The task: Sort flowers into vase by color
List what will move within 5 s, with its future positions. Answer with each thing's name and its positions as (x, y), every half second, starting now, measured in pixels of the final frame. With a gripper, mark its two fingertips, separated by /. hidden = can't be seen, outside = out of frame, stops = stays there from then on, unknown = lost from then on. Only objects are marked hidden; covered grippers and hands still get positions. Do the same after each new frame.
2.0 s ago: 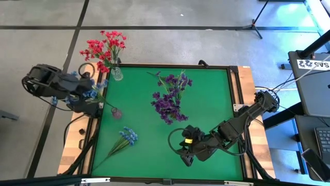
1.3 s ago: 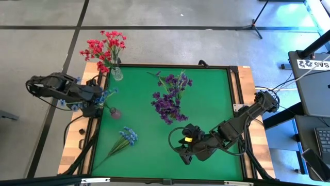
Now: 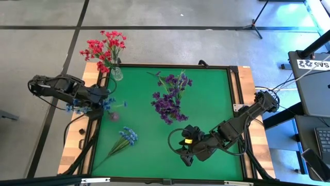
robot's left gripper: (106, 106)/(107, 109) (108, 104)/(109, 107) (109, 100)/(111, 104) (108, 102)/(111, 106) (111, 103)/(113, 106) (110, 105)/(111, 107) (113, 106)/(114, 110) (111, 109)/(112, 114) (113, 109)/(113, 110) (113, 109)/(111, 114) (113, 109)/(111, 114)
robot's right gripper: (176, 151)/(180, 144) (176, 151)/(180, 144) (176, 152)/(180, 145) (173, 149)/(177, 142) (157, 137)/(159, 127) (153, 125)/(155, 115) (150, 121)/(150, 110) (149, 121)/(150, 109) (152, 118)/(154, 107) (147, 120)/(150, 109) (157, 153)/(158, 141)

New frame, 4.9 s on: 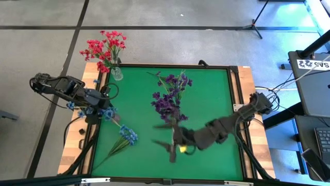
robot's left gripper: (113, 109)/(111, 114) (113, 107)/(112, 112) (114, 104)/(113, 112) (113, 108)/(112, 116) (109, 105)/(109, 112) (106, 112)/(106, 119) (105, 105)/(106, 112) (111, 101)/(108, 108) (121, 123)/(119, 132) (123, 135)/(124, 144) (122, 139)/(124, 148)
robot's right gripper: (151, 140)/(153, 128) (163, 171)/(164, 160) (156, 169)/(158, 159) (144, 160)/(146, 151) (134, 150)/(135, 141) (134, 151)/(135, 142) (134, 153)/(135, 144) (135, 153)/(135, 143) (148, 154)/(149, 144) (153, 155)/(156, 146) (153, 155)/(156, 145)

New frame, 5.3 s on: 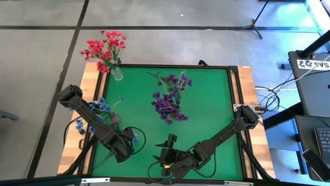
compact blue flower bunch: (121, 143) (121, 143) (121, 143) (122, 143) (124, 142) (124, 128) (118, 122) (113, 116) (107, 110) (111, 115) (113, 121)
robot's left gripper: (119, 139)/(122, 147) (119, 142)/(122, 150) (119, 142)/(122, 149) (119, 141)/(122, 147) (124, 144)/(124, 144) (129, 132)/(129, 132) (117, 113)/(117, 114) (114, 109)/(114, 110) (113, 111)/(113, 112) (111, 111)/(109, 116) (107, 109)/(105, 113)
robot's right gripper: (153, 155)/(156, 145) (153, 155)/(156, 145) (153, 155)/(156, 146) (153, 154)/(156, 144) (157, 151)/(159, 142) (158, 145)/(161, 135) (153, 135)/(158, 125) (151, 125)/(157, 118) stops

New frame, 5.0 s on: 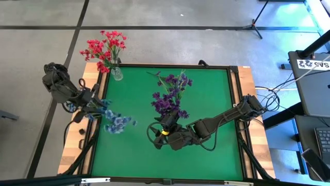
compact blue flower bunch: (113, 121) (113, 122) (113, 122) (113, 122) (113, 122) (114, 122) (114, 121) (113, 117) (112, 112) (111, 109) (111, 109)
robot's left gripper: (107, 109)/(105, 113) (104, 105)/(102, 110) (108, 115)/(105, 120) (104, 115)/(100, 120) (105, 113)/(102, 118) (109, 124)/(105, 128) (110, 123)/(109, 124) (106, 114)/(106, 114) (108, 106)/(108, 106) (106, 103)/(104, 108) (97, 88)/(94, 93)
robot's right gripper: (149, 126)/(155, 118) (145, 131)/(150, 122) (147, 135)/(151, 126) (147, 135)/(151, 126) (148, 136)/(152, 127) (149, 132)/(153, 124) (147, 128)/(152, 120) (147, 128)/(152, 121) (147, 129)/(152, 121) (147, 129)/(152, 121) (144, 127)/(148, 119)

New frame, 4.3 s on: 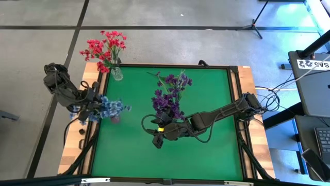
robot's left gripper: (108, 106)/(107, 108) (99, 99)/(97, 104) (96, 79)/(95, 84) (96, 76)/(95, 81) (97, 76)/(96, 79) (96, 63)/(96, 65) (94, 59)/(94, 61) stops
robot's right gripper: (147, 129)/(151, 121) (146, 129)/(150, 121) (140, 111)/(145, 103) (160, 50)/(166, 52) (179, 32)/(185, 32) (187, 52)/(190, 47) (183, 57)/(185, 54) (184, 65)/(185, 63) (176, 80)/(178, 75) (177, 87)/(180, 81) (181, 83)/(181, 82)

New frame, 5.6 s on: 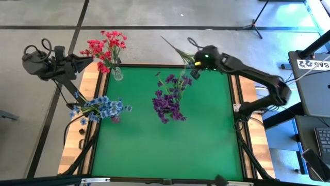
blue flower bunch with long green stem: (185, 56) (196, 42) (190, 89) (184, 130) (182, 123) (174, 114) (171, 111) (155, 98) (126, 93) (98, 108) (94, 121)
robot's left gripper: (94, 59)/(94, 61) (96, 63)/(95, 69) (102, 72)/(101, 83) (135, 94)/(136, 106) (142, 93)/(145, 102) (158, 91)/(159, 97) (161, 92)/(162, 97) (160, 94)/(160, 95) (122, 85)/(122, 86) (101, 107)/(101, 108) (108, 134)/(108, 135)
robot's right gripper: (192, 64)/(193, 64) (198, 50)/(198, 49) (194, 89)/(194, 89) (193, 137)/(193, 136) (190, 124)/(190, 124) (179, 123)/(179, 123) (177, 118)/(177, 119) (176, 114)/(177, 114) (188, 97)/(185, 92) (193, 95)/(191, 86) (190, 106)/(187, 96)

